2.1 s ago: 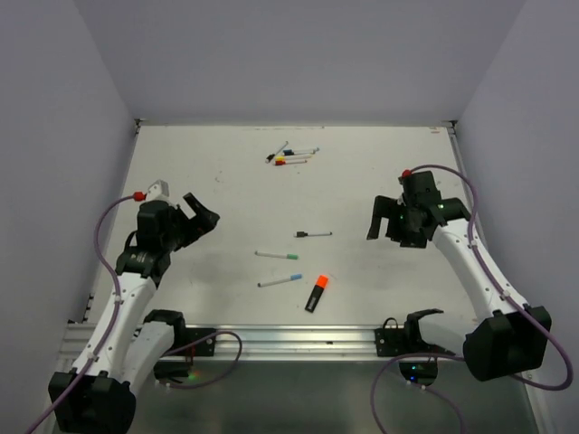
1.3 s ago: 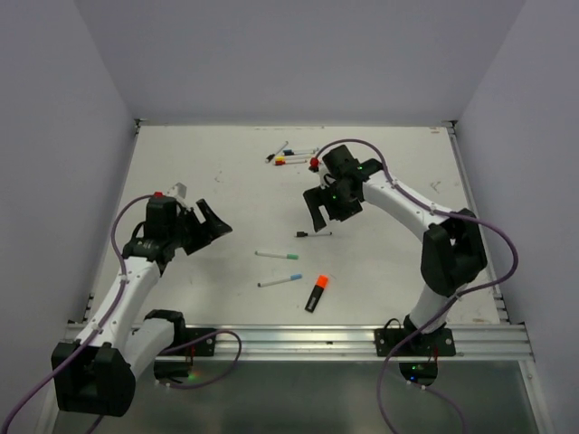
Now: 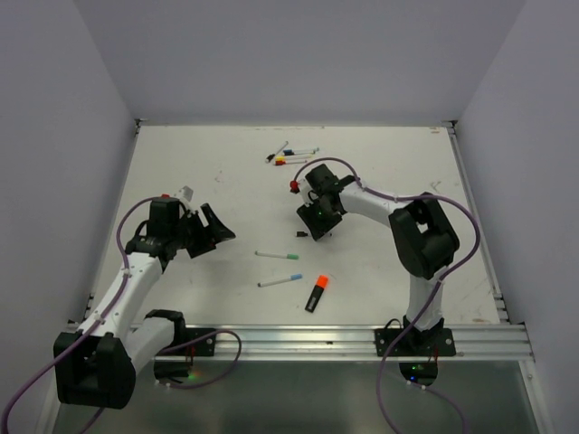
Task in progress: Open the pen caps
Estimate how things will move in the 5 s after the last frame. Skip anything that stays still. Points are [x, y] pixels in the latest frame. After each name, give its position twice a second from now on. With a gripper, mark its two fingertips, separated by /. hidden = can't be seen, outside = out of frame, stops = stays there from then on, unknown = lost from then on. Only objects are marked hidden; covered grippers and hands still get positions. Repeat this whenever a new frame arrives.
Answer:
black pen cap: [301, 234] hidden [281, 210] [276, 220] [275, 219] [275, 218] [276, 217] [276, 216] [269, 206] [252, 194] [236, 215]
white pen barrel with black end: [318, 234] [316, 236] [293, 226] [286, 236] [283, 235] [282, 233] [282, 233] [283, 232] [284, 234] [286, 240] [310, 233]
robot's left gripper: [215, 246]/[233, 235] [219, 243]/[235, 232] [237, 228]/[250, 219] [264, 218]/[272, 213] [269, 222]/[275, 218] [274, 216]/[279, 213] [278, 214]/[279, 213] [278, 212]/[279, 212] [279, 207]/[280, 206] [254, 186]/[255, 185] [235, 216]/[236, 216]
robot's right gripper: [315, 238]/[324, 231] [317, 239]/[318, 238] [293, 228]/[295, 227] [286, 240]/[287, 240] [282, 236]/[284, 236] [282, 235]/[283, 235] [281, 235]/[283, 234] [282, 234]/[282, 234] [285, 231]/[286, 231] [285, 251]/[286, 251] [313, 238]/[314, 238]

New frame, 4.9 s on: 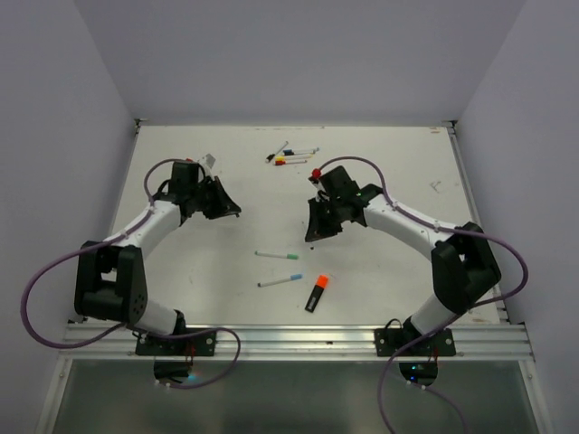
black pen cap: [237, 213] [229, 228] [233, 229] [234, 227] [234, 227] hidden hidden hidden hidden hidden hidden
white pen barrel with black end: [307, 234] [333, 225] [337, 225] [337, 225] hidden [337, 225] [337, 225] [337, 225] hidden hidden hidden
orange highlighter cap: [322, 281] [322, 281] [322, 281] [322, 281] [322, 281] hidden hidden hidden [297, 246] [292, 244] hidden
black highlighter body with orange tip: [316, 296] [316, 296] [316, 296] [316, 296] [316, 296] [316, 296] [313, 294] [306, 279] [300, 263] [295, 261] [292, 257]
robot's left gripper: [238, 210]/[239, 210] [231, 226]/[232, 225] [232, 228]/[237, 227] [225, 225]/[241, 222] [227, 219]/[243, 215] [234, 230]/[250, 228] [234, 232]/[250, 229] [261, 226]/[272, 225] [280, 234]/[290, 232] [285, 240]/[293, 237] [296, 240]/[298, 239]
robot's right gripper: [308, 239]/[308, 239] [333, 229]/[333, 229] [333, 227]/[346, 227] [333, 224]/[352, 223] [317, 282]/[339, 281] [311, 293]/[327, 294] [305, 298]/[312, 298] [301, 271]/[308, 269] [296, 263]/[303, 262] [291, 260]/[298, 258] [288, 255]/[294, 254]

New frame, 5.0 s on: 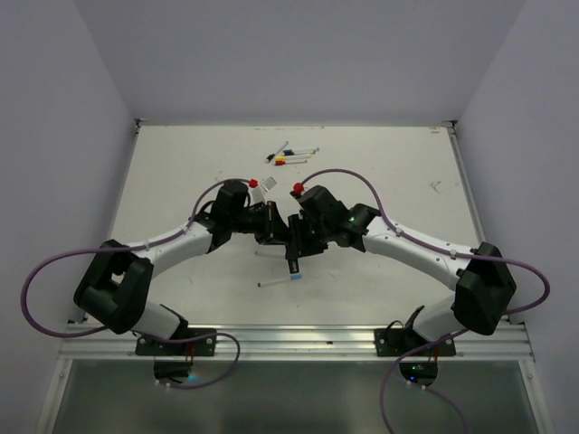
orange highlighter cap: hidden hidden [289, 233] hidden hidden [251, 225] [245, 233] stops
black highlighter body with orange tip: [292, 257] [293, 254] [294, 250] [297, 260] [314, 244] [327, 231] stops
robot's left gripper: [296, 241]/[297, 240] [296, 239]/[298, 238] [294, 225]/[297, 224] [288, 203]/[290, 202] [267, 204]/[270, 203] [254, 224]/[258, 224] [246, 234]/[250, 234] [242, 234]/[252, 234] [235, 231]/[252, 231] [228, 212]/[248, 210] [218, 228]/[238, 224]
robot's right gripper: [288, 256]/[294, 255] [288, 254]/[295, 252] [289, 244]/[296, 242] [290, 267]/[296, 266] [310, 243]/[318, 242] [323, 228]/[330, 227] [324, 229]/[331, 227] [322, 229]/[334, 226] [303, 227]/[316, 221] [280, 245]/[291, 237] [276, 260]/[285, 251]

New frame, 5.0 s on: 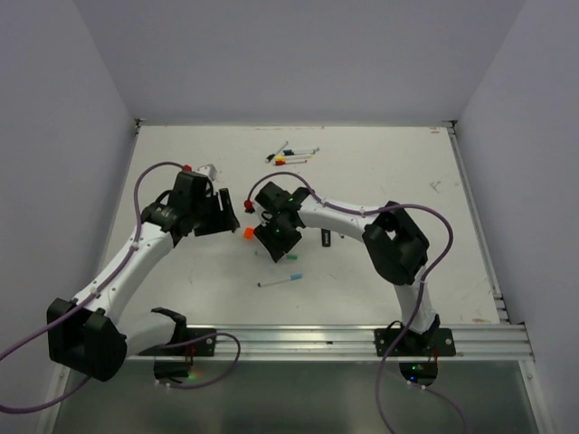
green pen cap: [292, 257] [290, 262] [290, 262] [298, 230] [290, 227] [287, 224] hidden [290, 235] hidden [265, 236] [261, 237]
white barrel of green pen: [273, 255] [274, 253] [276, 251] [291, 211] [287, 207] [286, 203] [286, 206] [292, 193] [331, 200] [356, 225] [357, 234]
robot's left gripper: [218, 228]/[238, 224] [216, 232]/[236, 227] [219, 232]/[238, 228] [258, 221]/[270, 219] [285, 222]/[293, 223] [282, 223]/[289, 223] [288, 225]/[289, 225] [293, 239]/[293, 239] [279, 226]/[280, 226] [266, 236]/[266, 236] [260, 236]/[262, 236]
robot's right gripper: [276, 260]/[285, 251] [278, 258]/[284, 252] [281, 254]/[281, 254] [293, 218]/[293, 218] [285, 217]/[285, 217] [285, 208]/[285, 209] [284, 210]/[284, 210] [282, 192]/[282, 192] [324, 203]/[325, 203] [355, 231]/[356, 231] [356, 239]/[357, 239]

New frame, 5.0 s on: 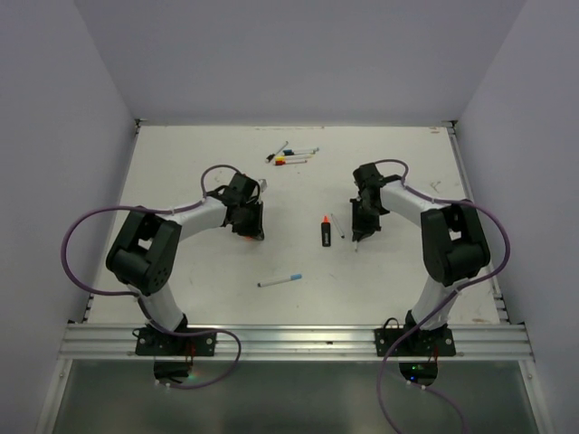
light blue pen cap: [296, 277] [296, 277] [295, 277] [294, 279] [293, 280] [294, 283] [293, 276] [285, 227] hidden hidden hidden
white barrel of light blue pen: [277, 281] [277, 281] [276, 281] [275, 282] [274, 282] [275, 280] [280, 261] [280, 206] [272, 203] [270, 204] [282, 199]
robot's left gripper: [260, 236]/[262, 236] [253, 235]/[263, 235] [248, 225]/[262, 225] [225, 233]/[243, 229] [206, 255]/[226, 248] [205, 258]/[225, 249] [235, 244]/[249, 239] [266, 231]/[278, 228] [275, 229]/[283, 227] [281, 228]/[282, 227] [285, 235]/[286, 235]
robot's right gripper: [356, 239]/[356, 239] [349, 233]/[360, 233] [316, 244]/[327, 241] [284, 270]/[295, 260] [275, 287]/[282, 276] [281, 283]/[283, 279] [287, 266]/[287, 266] [280, 213]/[280, 213] [270, 210]/[270, 210] [269, 210]/[270, 211] [278, 203]/[278, 203]

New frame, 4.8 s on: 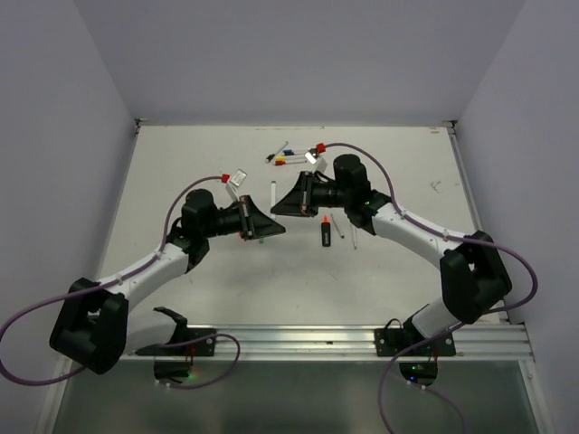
white barrel of light blue pen: [273, 202] [294, 195] [332, 198] [364, 224] [368, 230] [365, 231] stops
robot's left gripper: [284, 229]/[285, 229] [286, 242]/[286, 242] [279, 236]/[281, 236] [275, 234]/[277, 234] [265, 240]/[267, 240] [260, 239]/[270, 240] [254, 238]/[270, 239] [252, 206]/[271, 208] [251, 153]/[266, 157] [260, 147]/[273, 153] [262, 147]/[275, 152]
robot's right gripper: [273, 210]/[273, 210] [283, 198]/[283, 199] [333, 201]/[333, 201] [367, 230]/[368, 230] [368, 235]/[368, 235] [365, 236]/[366, 236] [359, 233]/[368, 234] [353, 214]/[368, 217] [327, 229]/[343, 230] [331, 230]/[347, 232] [339, 225]/[354, 227]

